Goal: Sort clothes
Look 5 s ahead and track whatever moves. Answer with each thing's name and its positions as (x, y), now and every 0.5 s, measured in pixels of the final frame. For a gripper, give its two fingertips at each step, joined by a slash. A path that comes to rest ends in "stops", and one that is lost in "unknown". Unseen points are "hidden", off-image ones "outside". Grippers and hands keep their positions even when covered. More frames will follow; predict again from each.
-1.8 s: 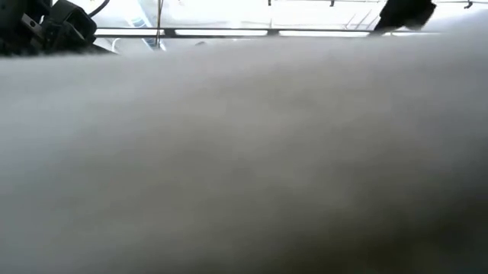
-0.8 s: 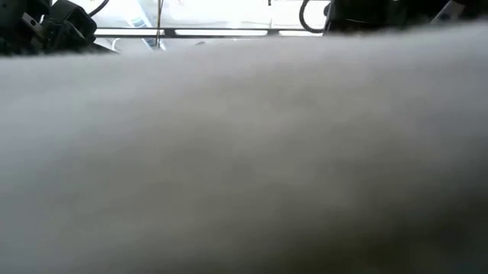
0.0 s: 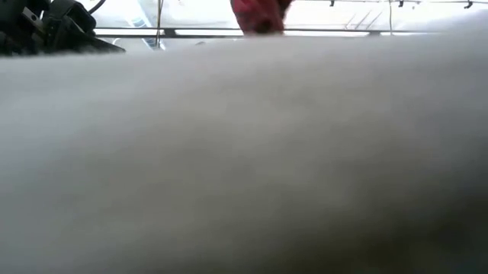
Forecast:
red cloth: (261, 9) (268, 20) hidden hidden hidden hidden hidden hidden hidden hidden hidden
plain white cloth: (244, 156) (244, 156) (244, 156) (244, 156) (244, 156) (244, 158) (186, 145) (199, 77) (242, 41) hidden hidden
left gripper: (127, 61)/(124, 51) (128, 48)/(122, 43) (144, 26)/(136, 12) (129, 66)/(116, 56) (114, 107)/(95, 99) (149, 88)/(151, 79) (169, 76)/(185, 67) outside outside outside outside
right gripper: outside outside (307, 15)/(299, 9) outside outside outside outside (404, 90)/(408, 77) (393, 122)/(395, 107) (392, 123)/(394, 108) (396, 124)/(398, 108)

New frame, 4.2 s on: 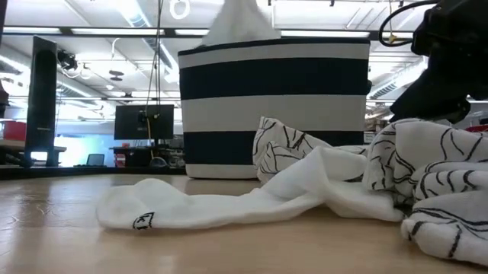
leaf-patterned white cloth: (396, 177) (396, 177) (396, 177) (396, 177) (396, 177) (374, 160) (345, 139) (293, 91) (285, 47) (295, 49) (296, 61)
white sock with black logo: (252, 196) (252, 196) (252, 196) (252, 196) (252, 196) (221, 205) (183, 215) (169, 219) stops
left gripper: outside outside outside outside (167, 5)/(159, 0) (164, 23)/(157, 14) (160, 45)/(155, 32) (159, 53)/(154, 39) (159, 53)/(155, 39) (160, 54)/(155, 41) (161, 56)/(156, 43)
right gripper: (390, 123)/(391, 108) (393, 123)/(396, 108) (397, 124)/(400, 107) (396, 102)/(404, 82) (454, 114)/(448, 78) outside outside outside outside outside (310, 44)/(298, 40)

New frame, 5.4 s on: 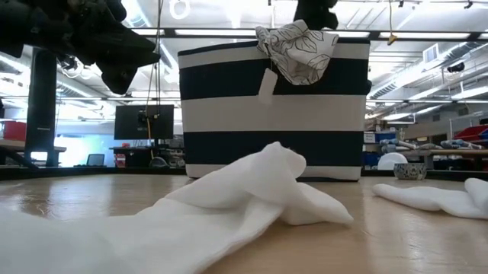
leaf-patterned white cloth: (296, 61) (294, 56) (288, 59) (282, 61) stops
white sock: (442, 199) (442, 199) (442, 199) (442, 199) (442, 199) (442, 199) (442, 200) (414, 146) (320, 52) (259, 27) hidden
right gripper: (307, 46)/(294, 40) (309, 61)/(294, 56) (311, 50)/(297, 46) (313, 40)/(300, 37) (349, 48)/(345, 32) (385, 57)/(391, 27) (400, 168)/(396, 156) (356, 91)/(358, 86) outside outside (281, 35)/(258, 29)

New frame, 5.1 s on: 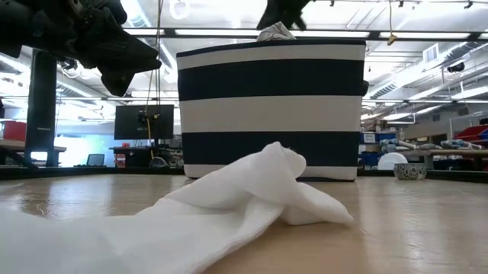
left gripper: (162, 65)/(158, 53) (167, 71)/(164, 60) stops
right gripper: (281, 35)/(258, 29) (284, 18)/(275, 14) (276, 60)/(284, 44) (271, 136)/(267, 122) (271, 170)/(263, 157) (267, 169)/(260, 157) (269, 184)/(262, 174) (280, 165)/(272, 156) (293, 116)/(284, 107) (305, 67)/(296, 58) (322, 31)/(312, 23)

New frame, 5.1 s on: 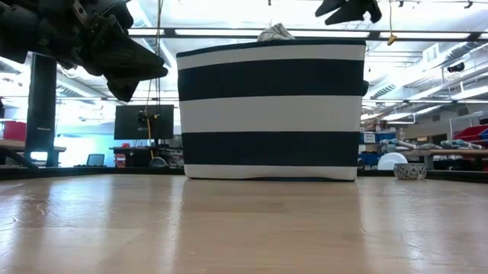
left gripper: (168, 72)/(164, 61) (183, 81)/(179, 75) (161, 82)/(158, 75) (144, 79)/(141, 71) (135, 77)/(132, 70) (133, 76)/(129, 68) stops
right gripper: (326, 23)/(316, 14) (342, 29)/(345, 11) (365, 56)/(370, 37) (384, 82)/(391, 64) (391, 92)/(401, 76) (386, 93)/(395, 81) (381, 104)/(385, 95) (379, 107)/(380, 100) (378, 106)/(380, 98) stops

